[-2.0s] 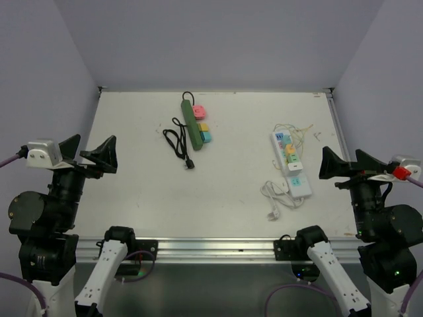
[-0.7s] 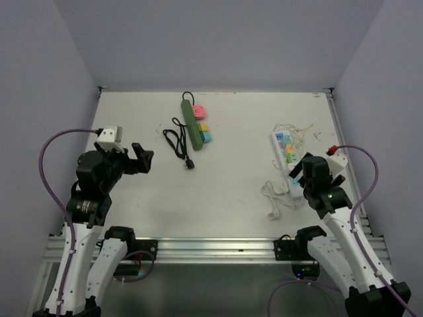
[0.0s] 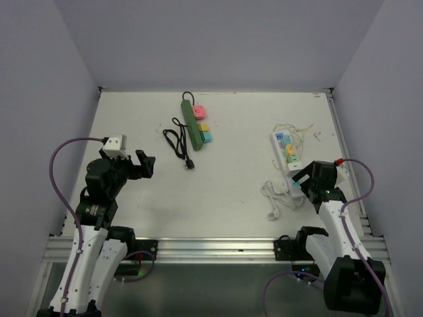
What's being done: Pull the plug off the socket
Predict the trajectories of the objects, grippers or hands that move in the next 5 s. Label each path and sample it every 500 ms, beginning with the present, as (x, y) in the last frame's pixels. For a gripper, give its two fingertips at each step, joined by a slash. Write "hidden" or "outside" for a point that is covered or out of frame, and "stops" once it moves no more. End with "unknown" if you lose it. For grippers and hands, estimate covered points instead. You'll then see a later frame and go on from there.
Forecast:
white power strip: (291, 164) (285, 160) (280, 157) (277, 155) (276, 155) (275, 155) (273, 156) (268, 157) (265, 156) stops
flat white plug adapter: (281, 188) (274, 181) (265, 175) (257, 171) (256, 170) (256, 171) (255, 173) (251, 174) (249, 174) (246, 173) (243, 172)
white cube charger: (295, 168) (290, 163) (283, 159) (276, 155) hidden hidden (273, 156) (270, 159) (269, 159) stops
green plug: (292, 158) (288, 154) (283, 150) (278, 147) (277, 147) (276, 147) (275, 148) (272, 151) (270, 151) stops
yellow plug with cable: (290, 150) (286, 145) (283, 141) (280, 139) (279, 139) (278, 139) (277, 140) (272, 142) (270, 142) stops
teal plug with cable: (286, 141) (284, 136) (282, 133) (281, 131) (280, 131) (280, 131) (278, 132) (272, 134) (270, 134) stops
robot's left gripper: (131, 156)/(154, 157) (131, 156)/(154, 157) (132, 156)/(155, 157) (140, 158)/(161, 159) (139, 158)/(161, 159) (139, 158)/(161, 159) (179, 165)/(197, 165) (218, 170)/(236, 167) (234, 171)/(249, 167) (243, 175)/(250, 173) (247, 175)/(249, 174)
robot's right gripper: (298, 178)/(313, 195) (289, 176)/(305, 191) (267, 179)/(285, 188) (268, 174)/(288, 182) (262, 179)/(283, 184) (263, 181)/(282, 185) (263, 183)/(282, 185) (258, 185)/(277, 187) (255, 185)/(273, 187) (253, 184)/(270, 187) (253, 183)/(270, 186)

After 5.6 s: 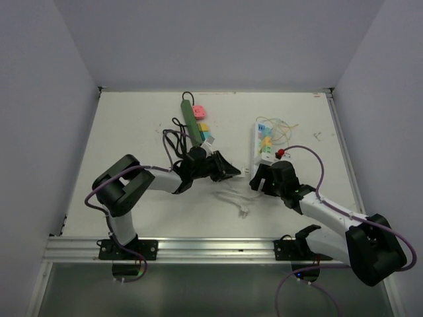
flat white plug adapter: (239, 171) (207, 167) (170, 161) (155, 159) (155, 160) (155, 160) (155, 160) hidden (155, 160) (155, 160) hidden
white cube charger: (266, 158) (265, 157) (265, 156) (263, 156) (261, 157) (260, 157) (260, 157) (260, 157) (260, 157) (260, 157) (254, 158)
green plug: (266, 149) (266, 148) (266, 148) (265, 148) (262, 148) (261, 149) (261, 149) (261, 149) (261, 149) (261, 149) (254, 150)
yellow plug with cable: (266, 141) (266, 140) (266, 139) (265, 139) (263, 139) (262, 139) (262, 139) (262, 139) (262, 139) (262, 139) (254, 140)
teal plug with cable: (266, 133) (267, 132) (267, 131) (266, 130) (263, 131) (262, 131) (262, 131) (262, 131) (262, 131) (262, 131) (251, 132)
robot's left gripper: (238, 174)/(240, 172) (195, 161)/(197, 159) (153, 162)/(154, 160) (154, 163)/(159, 154) (140, 166)/(153, 153) (143, 160)/(162, 152) (166, 153)/(185, 149) (205, 158)/(221, 159) (237, 171)/(248, 173) (245, 178)/(253, 178) (248, 180)/(254, 179)
robot's right gripper: (252, 183)/(269, 187) (252, 182)/(270, 186) (253, 182)/(270, 185) (252, 182)/(270, 184) (251, 182)/(271, 185) (253, 181)/(273, 184) (267, 171)/(280, 180) (264, 169)/(275, 178) (262, 167)/(271, 175) stops

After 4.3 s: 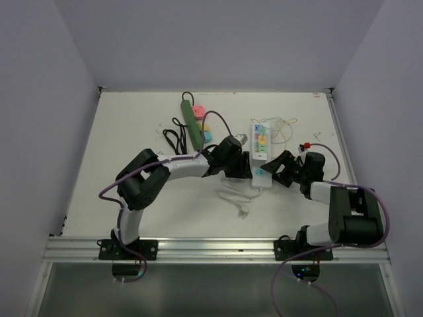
white power strip: (261, 156) (261, 156) (250, 154) (247, 151) (245, 149) (247, 150) (248, 153) (247, 154) (245, 155) (244, 154) (242, 154)
white cube charger: (260, 157) (260, 157) (246, 160) (242, 160) (240, 160) (241, 160) (242, 163) (240, 164) (236, 163) (235, 163) (232, 162)
green plug: (261, 149) (261, 149) (243, 151) (240, 152) (238, 152) (239, 151) (240, 153) (239, 154) (237, 153) (236, 152) (233, 152)
yellow plug with cable: (262, 139) (262, 139) (242, 142) (237, 143) (235, 143) (236, 142) (239, 144) (238, 144) (237, 143) (235, 142) (232, 143)
teal plug with cable: (262, 131) (262, 131) (236, 134) (232, 135) (231, 136) (234, 135) (237, 136) (236, 136) (235, 135) (233, 134) (230, 135)
robot's left gripper: (243, 177)/(252, 177) (248, 179)/(255, 179) (246, 181)/(252, 180) (247, 182)/(252, 181) (247, 182)/(252, 181) (240, 183)/(248, 182) (219, 178)/(235, 173) (223, 172)/(238, 165) (227, 168)/(240, 160) (229, 165)/(238, 159) (226, 165)/(235, 159)
robot's right gripper: (262, 167)/(271, 175) (262, 168)/(270, 175) (260, 163)/(264, 165) (249, 164)/(256, 165) (245, 167)/(256, 167) (249, 170)/(255, 170) (250, 174)/(256, 174) (246, 175)/(252, 176) (244, 174)/(250, 175) stops

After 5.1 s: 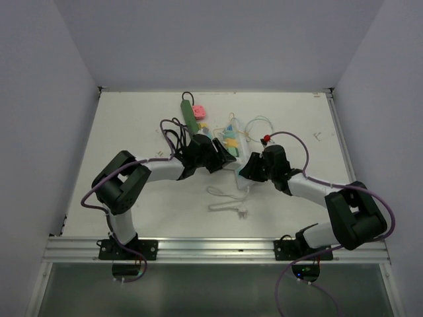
white power strip: (241, 154) (238, 155) (261, 147) (262, 147) (261, 146) (261, 146) (261, 146) (258, 147) (249, 150) (246, 151) (245, 152)
flat white plug adapter: (155, 160) (155, 160) (155, 160) hidden hidden (148, 153) (148, 153) (148, 153) hidden hidden hidden
white cube charger: (232, 162) (229, 164) (221, 167) (186, 157) hidden hidden hidden hidden hidden hidden hidden
green plug: (232, 152) (229, 154) (253, 143) (254, 142) (253, 142) (252, 142) (252, 142) (249, 143) (240, 147) (237, 149) (235, 150)
yellow plug with cable: (231, 143) (227, 145) (255, 134) (256, 133) (255, 133) (254, 133) (254, 133) (250, 135) (240, 137) (237, 139) (235, 140)
teal plug with cable: (229, 135) (225, 137) (257, 126) (257, 125) (256, 125) (255, 125) (254, 126) (250, 127) (239, 129) (235, 131) (233, 132)
robot's left gripper: (226, 165)/(234, 159) (222, 167)/(230, 160) (216, 168)/(224, 161) (180, 159)/(188, 151) (144, 169)/(153, 160) (139, 162)/(149, 154) (139, 176)/(151, 166) (142, 176)/(158, 163) (180, 152)/(196, 143) (217, 149)/(232, 143) (228, 153)/(237, 149)
robot's right gripper: (242, 173)/(248, 174) (240, 174)/(245, 175) (256, 165)/(261, 167) (255, 165)/(261, 167) (255, 164)/(260, 167) (255, 164)/(260, 167) (254, 164)/(260, 167) (252, 166)/(258, 168) (246, 168)/(251, 170) (243, 171)/(248, 171) (243, 171)/(248, 172)

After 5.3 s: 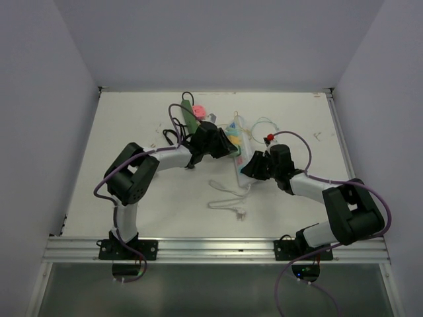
white power strip: (244, 152) (244, 153) (244, 155) (243, 156) (248, 153) (252, 151) (249, 153) (249, 155) (249, 157) (248, 160) (248, 164)
green plug: (235, 151) (236, 152) (236, 153) (235, 154) (233, 151) (215, 154) (181, 170) (170, 176) stops
yellow plug with cable: (235, 141) (236, 142) (236, 143) (234, 144) (240, 141) (244, 140) (241, 142) (239, 144) (240, 147) (238, 150) (238, 154)
teal plug with cable: (233, 132) (234, 134) (234, 135) (232, 136) (239, 133) (245, 131) (241, 133) (238, 135) (238, 138) (236, 141) (235, 145)
robot's left gripper: (232, 152)/(237, 149) (233, 153)/(237, 151) (233, 155)/(237, 152) (231, 156)/(236, 153) (228, 156)/(232, 153) (214, 156)/(218, 154) (171, 174)/(174, 171) (163, 178)/(171, 171) (158, 163)/(172, 153) (193, 156)/(208, 148) (223, 153)/(237, 147)
robot's right gripper: (242, 171)/(247, 172) (237, 172)/(249, 174) (240, 167)/(249, 168) (240, 168)/(246, 169) (241, 167)/(247, 169) (247, 163)/(252, 165) (244, 165)/(250, 167) (244, 167)/(249, 168) (245, 170)/(251, 171) (244, 174)/(249, 174) (244, 177)/(250, 177)

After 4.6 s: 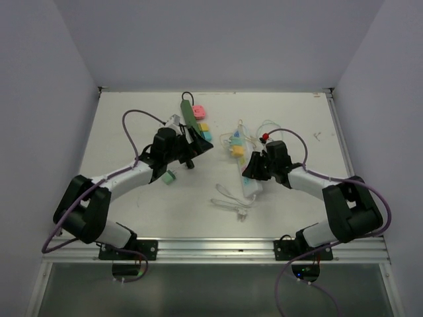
yellow plug with cable: (237, 151) (238, 154) (238, 155) (236, 155) (228, 157) (185, 163) (159, 165) (165, 165) (172, 164) stops
teal plug with cable: (236, 142) (235, 145) (236, 145) (237, 145) (239, 143) (238, 142) (237, 142) (235, 143) (233, 145) (230, 147) (228, 148)
robot's left gripper: (197, 153)/(212, 146) (225, 155)/(239, 149) (235, 158)/(243, 155) (235, 159)/(240, 156) (229, 161)/(233, 158) (194, 165)/(198, 162) (147, 171)/(151, 166) (145, 171)/(158, 158) (165, 158)/(180, 148) (211, 146)/(225, 140) (219, 141)/(234, 136)

